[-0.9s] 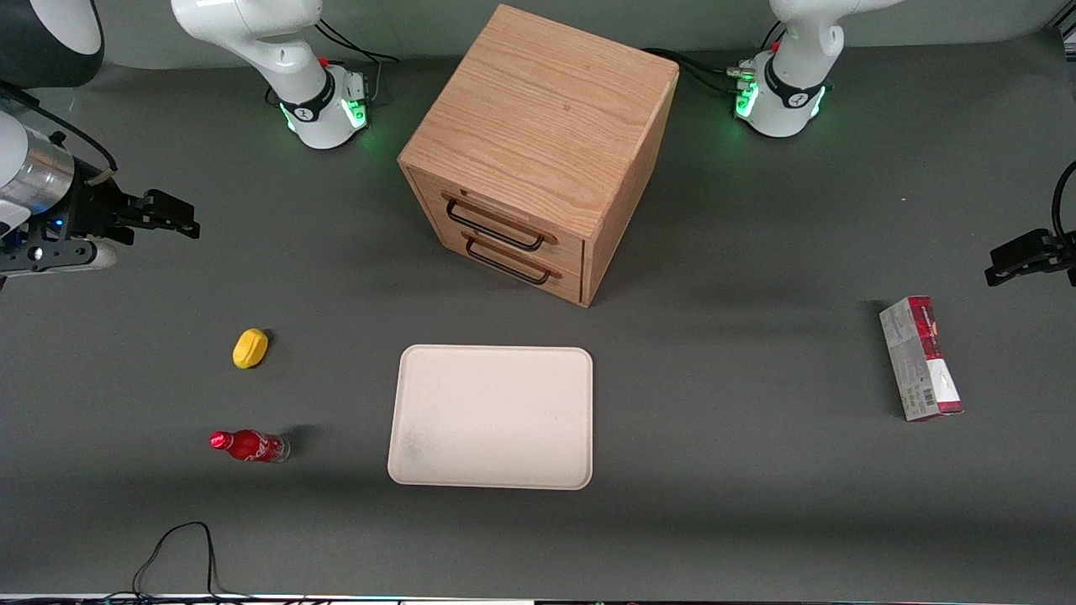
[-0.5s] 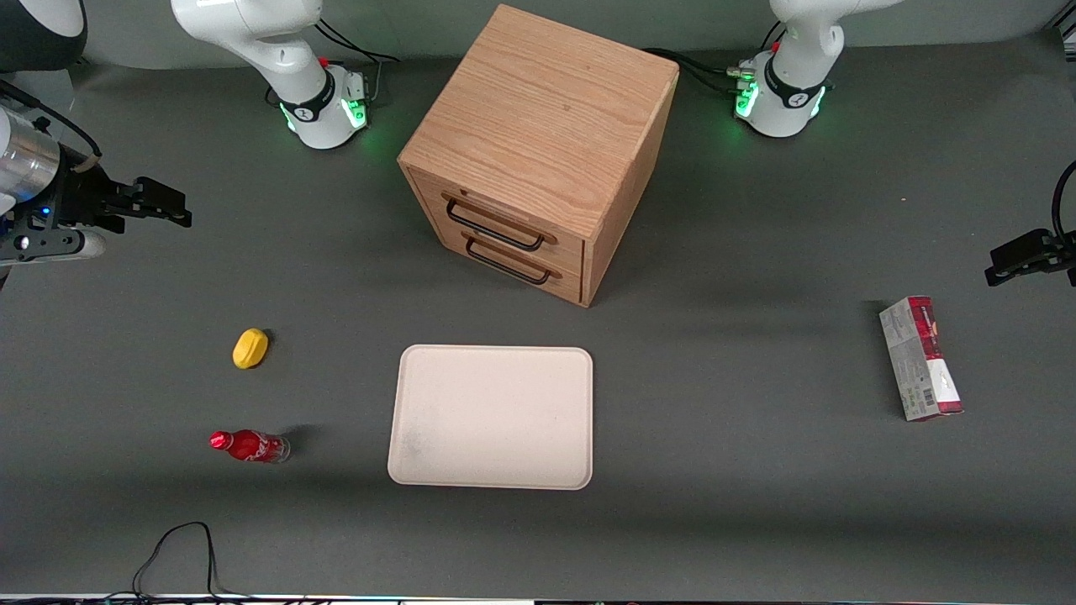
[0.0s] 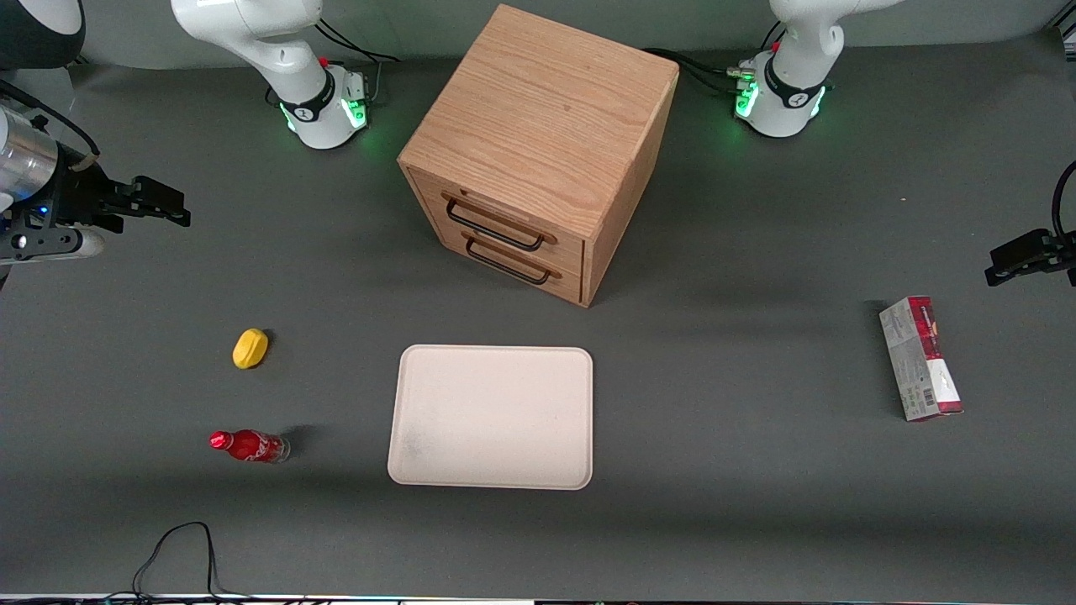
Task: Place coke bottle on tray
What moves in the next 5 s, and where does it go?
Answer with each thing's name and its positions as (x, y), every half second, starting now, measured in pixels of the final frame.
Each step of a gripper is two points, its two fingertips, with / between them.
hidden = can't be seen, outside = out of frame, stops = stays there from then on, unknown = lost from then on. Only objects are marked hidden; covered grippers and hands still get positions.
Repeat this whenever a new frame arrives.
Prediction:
gripper: (125, 227)/(186, 221) (104, 240)/(168, 235) (89, 319)/(155, 316) (80, 349)/(144, 348) (138, 425)/(194, 426) (156, 432)/(210, 432) (199, 450)/(250, 450) (208, 445)/(257, 445) (209, 445)/(254, 445) (221, 445)/(241, 445) (221, 439)/(238, 439)

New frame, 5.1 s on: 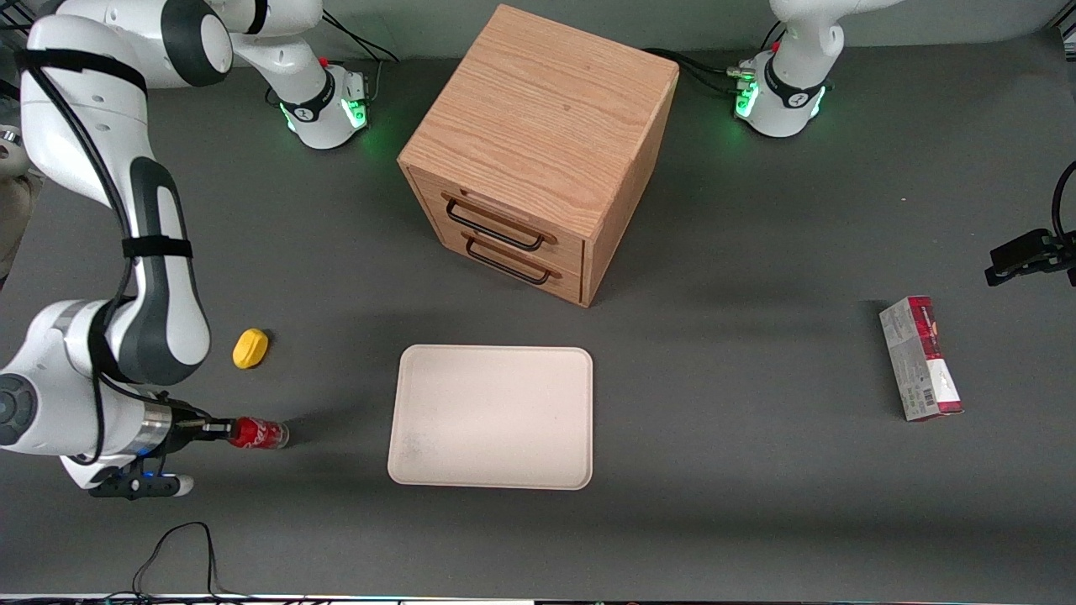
red coke bottle: (252, 432) (231, 368) (210, 304) (193, 244) (261, 294) (365, 333) (387, 382) (396, 411) (405, 440) (410, 445) (415, 445)
gripper: (219, 434)/(236, 434) (168, 362)/(187, 362) (140, 251)/(160, 250) (146, 230)/(165, 229) (224, 287)/(243, 288) (339, 322)/(358, 326) (353, 380)/(371, 385) (373, 432)/(390, 437) (380, 439)/(396, 444) (366, 437)/(407, 448) (347, 420)/(398, 433)

